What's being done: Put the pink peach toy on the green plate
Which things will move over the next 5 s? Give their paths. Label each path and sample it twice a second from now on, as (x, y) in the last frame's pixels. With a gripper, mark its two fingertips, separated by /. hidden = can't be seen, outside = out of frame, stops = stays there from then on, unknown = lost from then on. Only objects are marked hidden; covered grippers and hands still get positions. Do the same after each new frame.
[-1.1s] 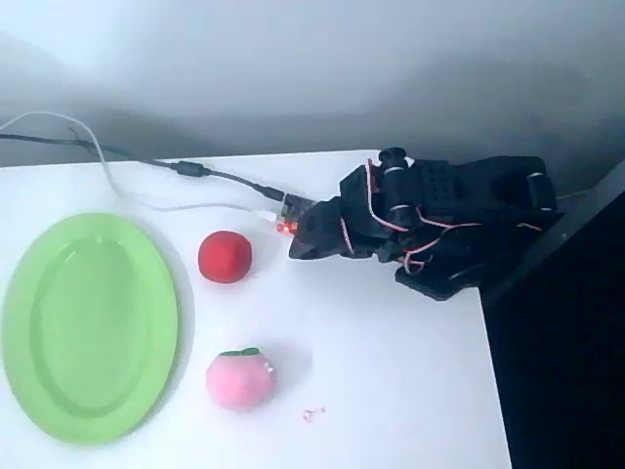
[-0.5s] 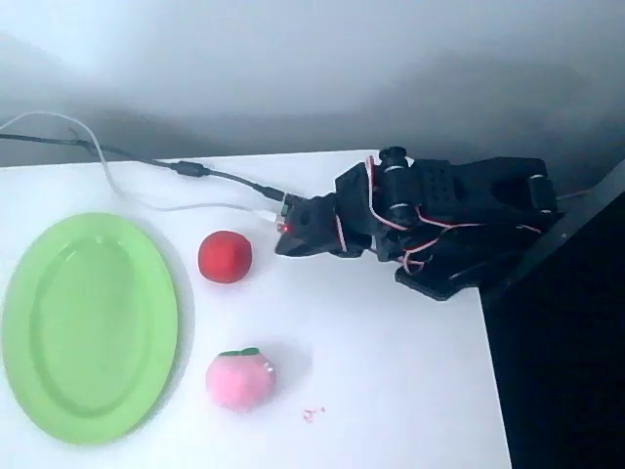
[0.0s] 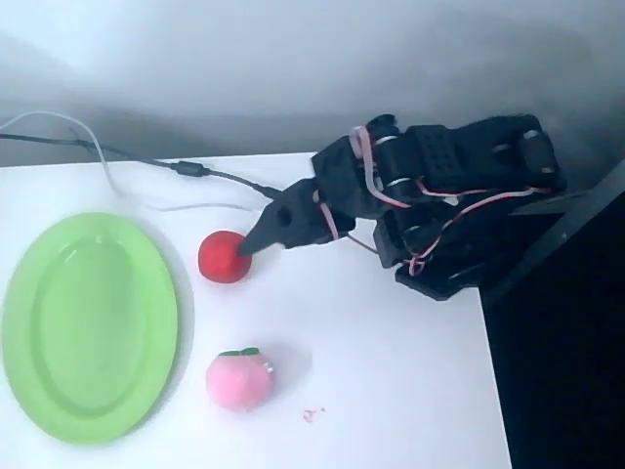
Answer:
pink peach toy: (240, 379) (240, 379) (219, 390) (197, 401) (189, 409) (191, 415) (172, 422) (166, 421) (173, 414) (181, 407) (188, 405)
gripper: (204, 248)/(245, 268) (203, 421)/(292, 415) (199, 451)/(278, 435) (188, 460)/(197, 458) (184, 461)/(238, 449) outside outside outside outside (131, 463)/(213, 420) (103, 440)/(175, 399)

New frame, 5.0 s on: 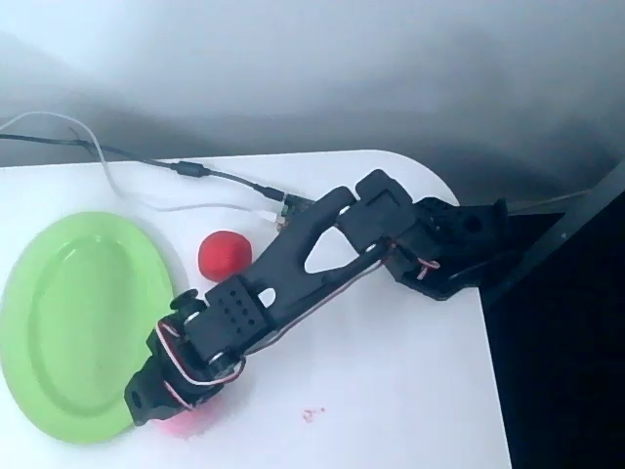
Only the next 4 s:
pink peach toy: (188, 405) (182, 410) (174, 390) (112, 319) (104, 319) (111, 315) stops
gripper: (103, 440)/(175, 399) (107, 447)/(149, 422) (117, 435)/(129, 429) (44, 322)/(56, 320) (29, 319)/(77, 313) (21, 302)/(118, 296) (101, 269)/(120, 270) (212, 211)/(212, 211) (265, 238)/(265, 238)

